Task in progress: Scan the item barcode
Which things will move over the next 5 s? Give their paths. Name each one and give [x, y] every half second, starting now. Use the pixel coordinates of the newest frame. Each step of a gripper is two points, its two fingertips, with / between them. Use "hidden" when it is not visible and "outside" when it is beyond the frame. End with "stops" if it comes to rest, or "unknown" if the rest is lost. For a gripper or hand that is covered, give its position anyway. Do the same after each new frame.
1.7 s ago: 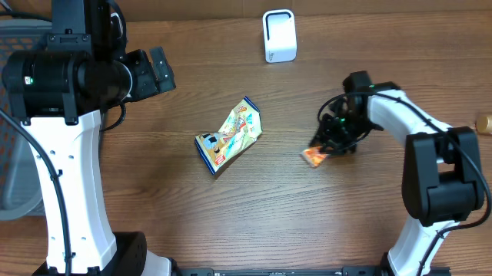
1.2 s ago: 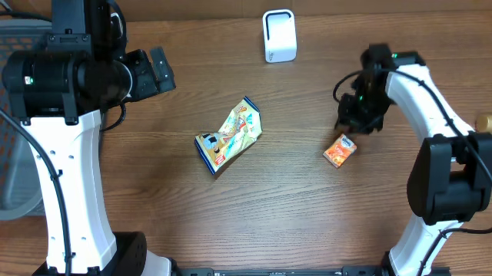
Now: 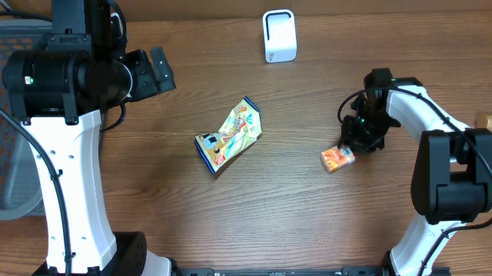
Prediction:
small orange packet: [337, 158] [326, 137] [319, 130] [331, 141] [350, 146] [350, 146] [350, 146] [350, 146] [346, 145] [333, 122] [321, 108]
robot's right gripper: [340, 149]/[348, 151] [337, 141]/[337, 141] [328, 129]/[328, 129] [348, 145]/[350, 147] [354, 127]/[369, 139] [349, 130]/[382, 131] [358, 130]/[376, 131] [350, 145]/[362, 145] [352, 146]/[352, 146] [331, 119]/[331, 119] [331, 108]/[331, 108]

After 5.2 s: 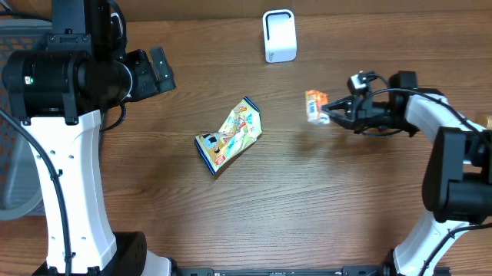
small orange packet: [317, 107] [304, 109] [298, 110] [298, 110] [298, 110] [298, 110] [298, 110] [298, 110] [298, 110] [298, 107] [297, 74]
robot's right gripper: [320, 111]/[320, 111] [303, 112]/[303, 112] [303, 111]/[303, 111] [303, 111]/[303, 111] [303, 111]/[303, 111] [303, 111]/[303, 111] [303, 111]/[303, 111] [303, 111]/[303, 111] [303, 111]/[303, 111] [303, 109]/[303, 109] [310, 79]/[310, 79]

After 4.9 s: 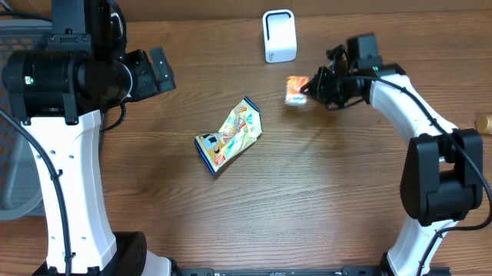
small orange packet: [297, 91] [296, 5] hidden hidden hidden hidden hidden [487, 155] [490, 155] stops
robot's right gripper: [302, 92]/[302, 92] [307, 24]/[308, 24] [292, 20]/[292, 20] [288, 25]/[288, 25] [345, 25]/[345, 25] outside outside outside outside outside outside

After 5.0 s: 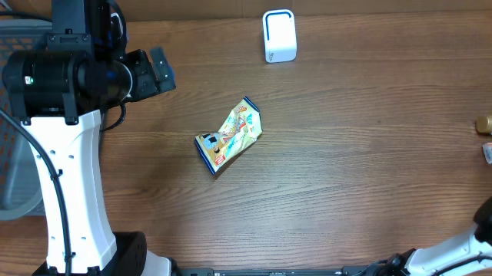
yellow snack bag with blue edges: [231, 136] [231, 136] [231, 136] [231, 136] [231, 136] [231, 136] [231, 136] [238, 136] [245, 144] [253, 153] [263, 160]
robot's left gripper: [121, 94]/[167, 75] [121, 94]/[167, 75] [121, 94]/[167, 75] [121, 94]/[167, 75] [145, 115]/[182, 100] [172, 156]/[201, 143] [177, 157]/[205, 143] [204, 150]/[217, 142] [222, 136]/[234, 130] [250, 139]/[250, 139] [225, 161]/[225, 161]
robot's right gripper: outside outside [310, 77]/[337, 88] [261, 105]/[290, 109] [259, 103]/[288, 107] [256, 114]/[280, 119] [256, 125]/[264, 127] [268, 138]/[268, 138] [297, 149]/[297, 149] [296, 151]/[296, 151] [300, 154]/[300, 154]

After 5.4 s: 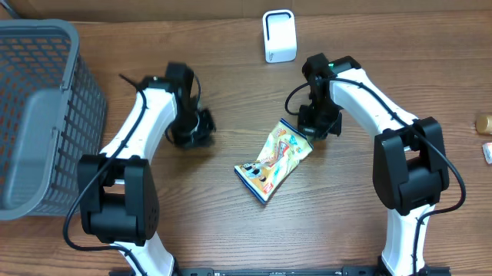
yellow snack bag with blue edges: [274, 161] [273, 161] [266, 150] [265, 146] [263, 149] [232, 169] [223, 163] [221, 162] [223, 163] stops
robot's left gripper: [213, 142]/[213, 142] [281, 161]/[281, 161] [245, 169]/[245, 169] [239, 135]/[239, 135] [250, 139]/[250, 139] [220, 155]/[220, 155] [203, 145]/[203, 145] [189, 148]/[189, 148] [198, 161]/[198, 161] [188, 156]/[188, 156] [186, 146]/[186, 146]
robot's right gripper: [308, 140]/[308, 140] [313, 133]/[313, 133] [312, 130]/[312, 130] [288, 125]/[288, 125] [277, 142]/[277, 142] [298, 154]/[298, 154] [260, 143]/[260, 143] [235, 164]/[235, 164] [273, 163]/[273, 163] [287, 139]/[287, 139] [224, 158]/[224, 158]

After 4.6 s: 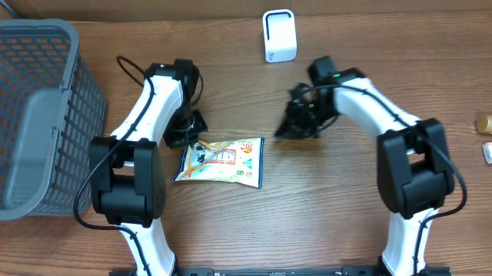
yellow snack bag with blue edges: [222, 162] [225, 164] [233, 163] [252, 155] [262, 154] [272, 154] [274, 154] [270, 158] stops
robot's left gripper: [188, 148]/[188, 148] [186, 146]/[186, 146] [187, 145]/[187, 145] [226, 132]/[227, 132] [234, 152]/[234, 152] [202, 153]/[202, 153] [261, 152]/[261, 152] [236, 164]/[236, 164] [218, 147]/[218, 147] [245, 144]/[245, 144] [243, 142]/[243, 142]
robot's right gripper: [270, 138]/[270, 138] [222, 160]/[222, 160] [247, 166]/[247, 166] [256, 153]/[256, 153] [271, 147]/[271, 147] [281, 144]/[281, 144] [291, 134]/[291, 134] [284, 156]/[284, 156] [302, 138]/[302, 138] [276, 158]/[276, 158] [310, 154]/[310, 154]

